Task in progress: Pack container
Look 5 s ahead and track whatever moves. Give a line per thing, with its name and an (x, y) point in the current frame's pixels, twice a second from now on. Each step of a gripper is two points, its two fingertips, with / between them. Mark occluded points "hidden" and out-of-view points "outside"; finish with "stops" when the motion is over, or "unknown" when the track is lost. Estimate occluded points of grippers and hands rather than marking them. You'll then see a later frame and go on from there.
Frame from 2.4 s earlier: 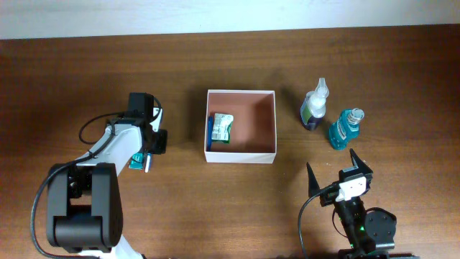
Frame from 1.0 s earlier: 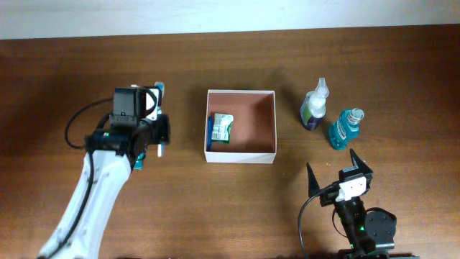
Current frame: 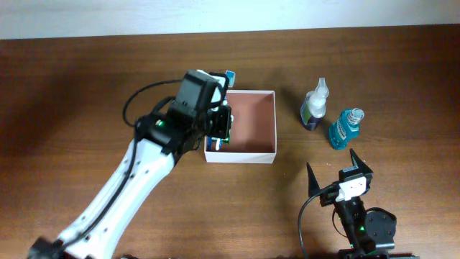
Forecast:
blue and white toothbrush: (224, 110) (219, 124) (219, 127) (221, 126) (227, 127) (236, 127) stops
robot's left gripper: (222, 115)/(223, 115) (219, 119)/(220, 119) (219, 125)/(220, 125) (218, 126)/(219, 126) (218, 126)/(221, 127) (215, 114)/(221, 114) (130, 124)/(146, 121) (132, 136)/(152, 135) (124, 142)/(153, 141) (126, 140)/(157, 141) (135, 145)/(157, 147)

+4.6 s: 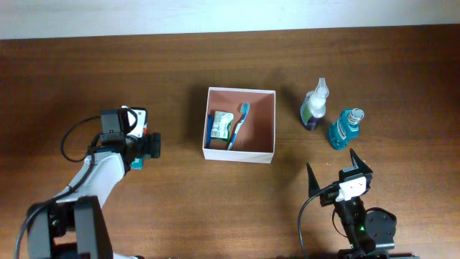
Colgate toothpaste tube: (139, 145) (147, 145) (151, 145) (154, 145) (156, 134) (189, 111) (218, 113) (222, 121) (221, 127) (222, 129) (217, 129)
robot's left gripper: (127, 140)/(157, 143) (139, 145)/(154, 147) (150, 145)/(161, 146) (155, 145)/(159, 145) (157, 141)/(159, 141) (190, 105)/(193, 106) (221, 115)/(224, 115) (221, 119)/(223, 120) (218, 122)/(221, 122) (216, 124)/(222, 125) (209, 110)/(210, 110)

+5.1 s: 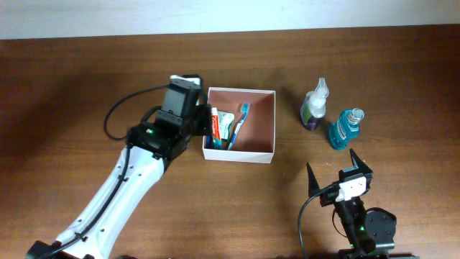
robot's left gripper: (199, 113)/(199, 113) (192, 128)/(193, 128) (194, 140)/(194, 140) (204, 145)/(204, 145) (190, 141)/(190, 141) (130, 144)/(163, 133) stops
robot's right gripper: (309, 164)/(346, 152) (309, 164)/(346, 152) (309, 164)/(346, 152) (309, 164)/(346, 152) (309, 164)/(346, 152) (309, 164)/(346, 152) (309, 164)/(346, 152) (309, 164)/(346, 152) (285, 185)/(310, 163) (300, 178)/(329, 148) (311, 100)/(345, 90)

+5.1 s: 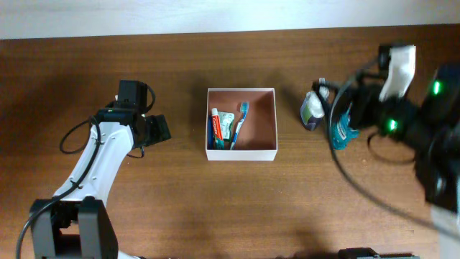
pump bottle with purple liquid: (314, 106) (314, 106) (314, 106) (314, 106) (314, 106) (314, 106) (314, 106) (313, 106) (315, 108) (303, 99) (291, 91)
robot's right gripper: (316, 82)/(353, 75) (311, 52)/(348, 53) (312, 57)/(343, 59) (317, 76)/(336, 77) (307, 87)/(329, 88) (309, 94)/(325, 94) (310, 94)/(324, 94) (314, 95)/(321, 95) (316, 95)/(322, 95) (320, 82)/(328, 82) (298, 73)/(305, 73)

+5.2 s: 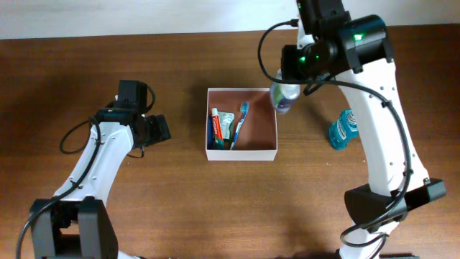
pump bottle with purple liquid: (286, 87) (269, 90) (265, 96) (263, 97) (264, 101) stops
robot's right gripper: (287, 72)/(295, 72) (267, 73)/(274, 73) (262, 81)/(269, 80) (259, 82)/(266, 82) (259, 87)/(265, 86) (258, 86)/(264, 86) (256, 87)/(269, 87) (257, 93)/(274, 91) (266, 84)/(286, 81) (317, 69)/(340, 70) (349, 89)/(371, 92)

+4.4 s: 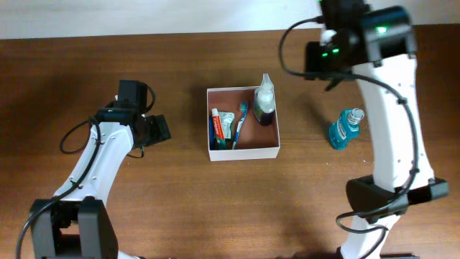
robot's right gripper: (310, 71)/(332, 71) (344, 84)/(367, 86) (354, 96)/(376, 98) (345, 104)/(369, 105) (338, 117)/(360, 117) (335, 119)/(357, 119) (341, 124)/(362, 124) (340, 124)/(361, 124) (339, 126)/(358, 126) (340, 126)/(352, 126) (340, 126)/(349, 126)

